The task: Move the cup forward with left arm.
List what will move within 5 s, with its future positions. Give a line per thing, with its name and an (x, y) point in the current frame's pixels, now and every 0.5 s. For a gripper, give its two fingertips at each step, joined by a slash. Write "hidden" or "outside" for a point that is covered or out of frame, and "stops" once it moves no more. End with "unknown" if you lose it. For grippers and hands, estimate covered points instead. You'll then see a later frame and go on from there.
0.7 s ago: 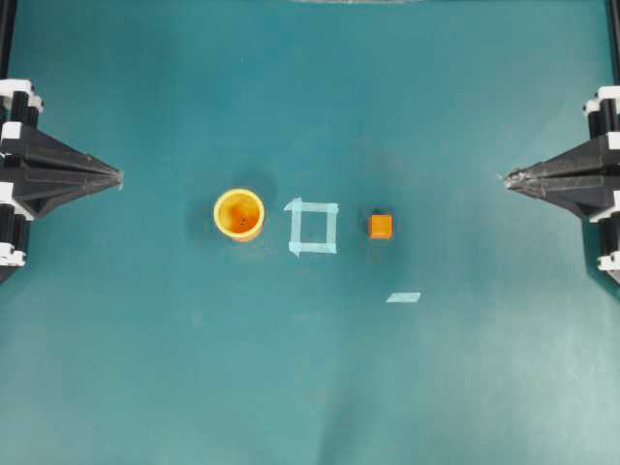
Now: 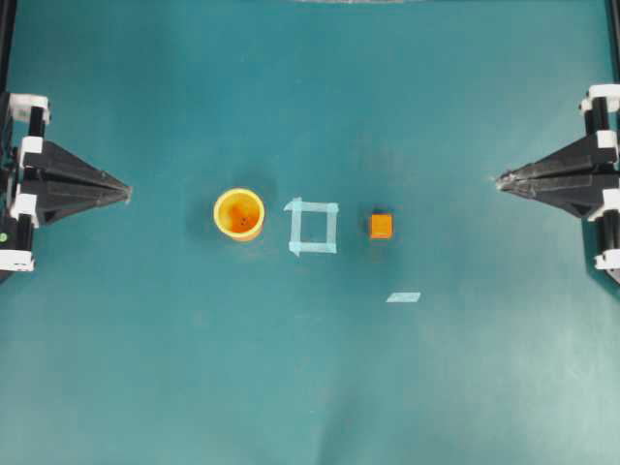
orange cup: (238, 215) (238, 215) (238, 215) (238, 215) (238, 215) (238, 215) (239, 215) (243, 214) (244, 215) (244, 219) (240, 229)
robot's left gripper: (131, 186)/(130, 195) (134, 193)/(133, 202) (139, 171)/(134, 232) (179, 194)/(175, 248) (195, 177)/(196, 230) (213, 176)/(215, 237) (233, 200)/(233, 260) (232, 188)/(233, 248) (245, 185)/(247, 245) (251, 199)/(251, 245) (250, 199)/(250, 247)
robot's right gripper: (512, 193)/(510, 168) (512, 192)/(510, 167) (513, 190)/(511, 165) (515, 187)/(513, 161) (518, 182)/(516, 156) (518, 182)/(516, 155) (519, 180)/(517, 154) stops

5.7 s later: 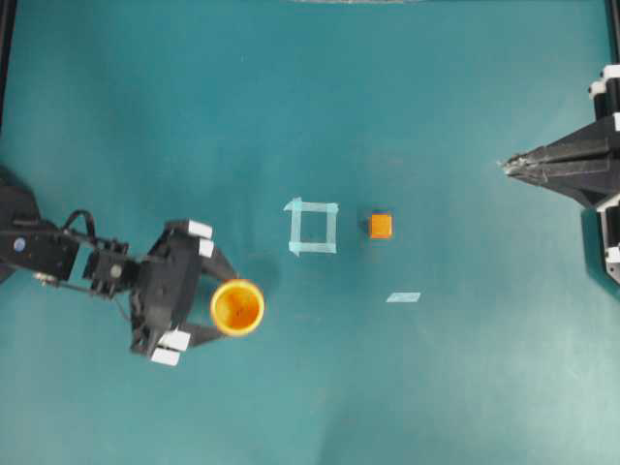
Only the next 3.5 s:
orange cup: (237, 308) (215, 386) (210, 437) (204, 446) stops
robot's left gripper: (252, 287)/(239, 337) (232, 371)/(206, 419) (231, 421)/outside (227, 427)/outside stops

